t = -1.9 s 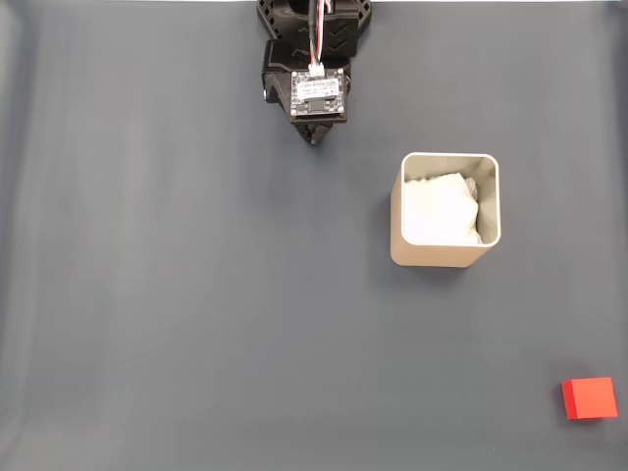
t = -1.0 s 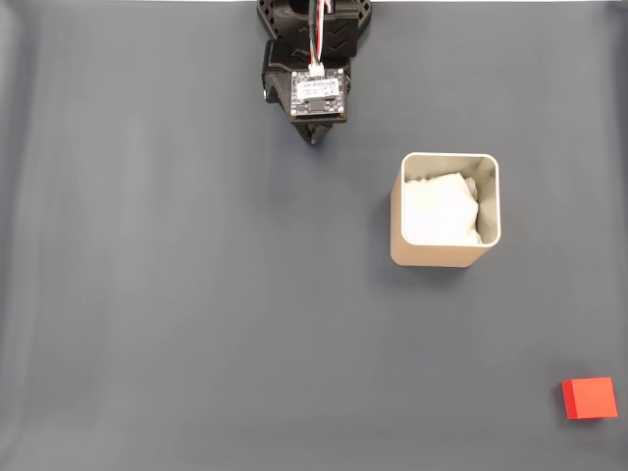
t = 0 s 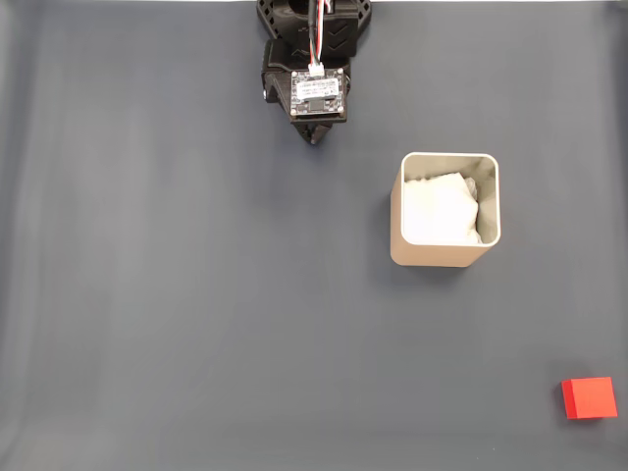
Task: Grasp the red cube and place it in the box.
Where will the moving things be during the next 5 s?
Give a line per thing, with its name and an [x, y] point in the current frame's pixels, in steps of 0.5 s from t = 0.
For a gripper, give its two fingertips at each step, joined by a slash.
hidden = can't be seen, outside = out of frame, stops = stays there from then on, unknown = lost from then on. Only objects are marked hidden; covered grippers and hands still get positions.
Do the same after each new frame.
black robot gripper: [311, 143]/[316, 144] [311, 143]/[316, 144] [311, 143]/[316, 144] [308, 161]/[314, 162] [305, 178]/[312, 180] [341, 193]/[349, 194] [405, 205]/[412, 204] [468, 216]/[475, 214] [542, 231]/[550, 226] [571, 280]/[586, 271] [560, 330]/[589, 313]

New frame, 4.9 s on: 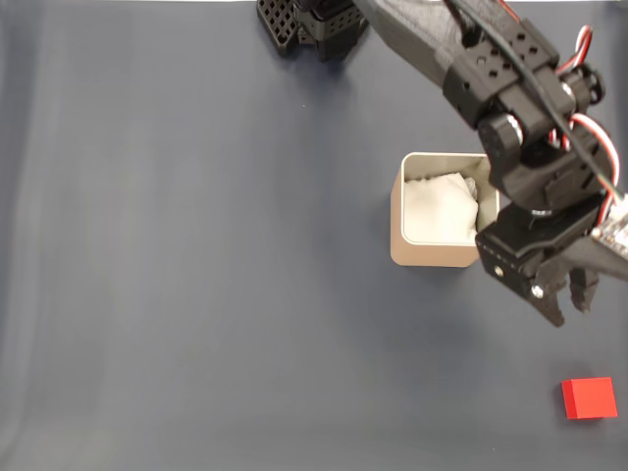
red cube: [590, 398] [590, 398] [590, 398] [590, 398] [590, 398] [591, 398] [594, 398] [597, 398] [599, 400] [601, 405] [601, 407]
black robot gripper: [559, 325]/[586, 311] [563, 352]/[603, 323] [566, 377]/[617, 335] [560, 387]/[615, 342] [549, 386]/[609, 342] [549, 390]/[610, 348] [560, 394]/[615, 355] [572, 398]/[620, 362] [576, 400]/[621, 370] [576, 401]/[620, 379] [575, 402]/[618, 385]

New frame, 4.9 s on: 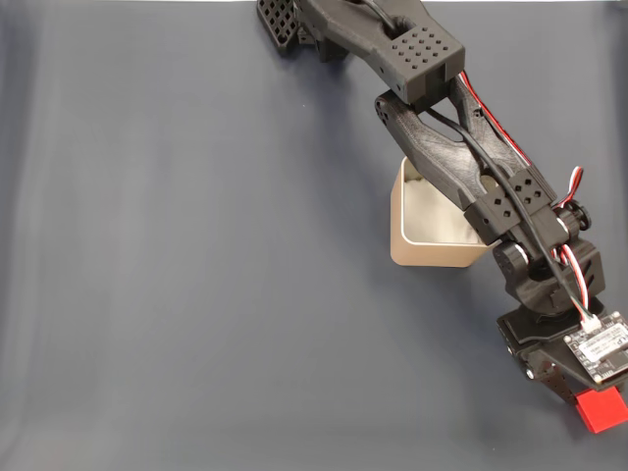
red cube: [601, 408] [599, 404] [597, 400] [577, 346] [557, 292] [530, 241] [490, 205] [461, 191] [448, 192] [429, 207] [427, 205]
black robot gripper: [576, 402]/[619, 386] [572, 399]/[615, 381] [568, 395]/[610, 377] [546, 343]/[592, 322] [525, 290]/[574, 267] [497, 240]/[547, 216] [460, 204]/[505, 180] [433, 190]/[475, 165] [424, 187]/[468, 163] [418, 193]/[480, 160] [412, 199]/[508, 139]

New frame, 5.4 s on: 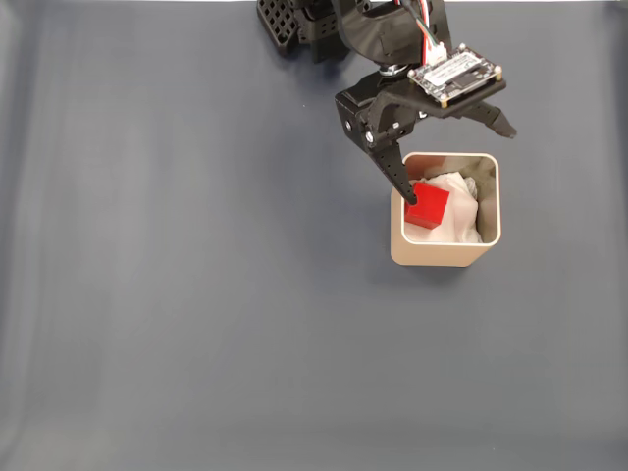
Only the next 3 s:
black robot gripper: [414, 203]/[514, 135] [417, 206]/[518, 136] [381, 213]/[417, 194] [325, 199]/[334, 200] [306, 179]/[314, 181] [308, 164]/[315, 166] [309, 146]/[314, 147]

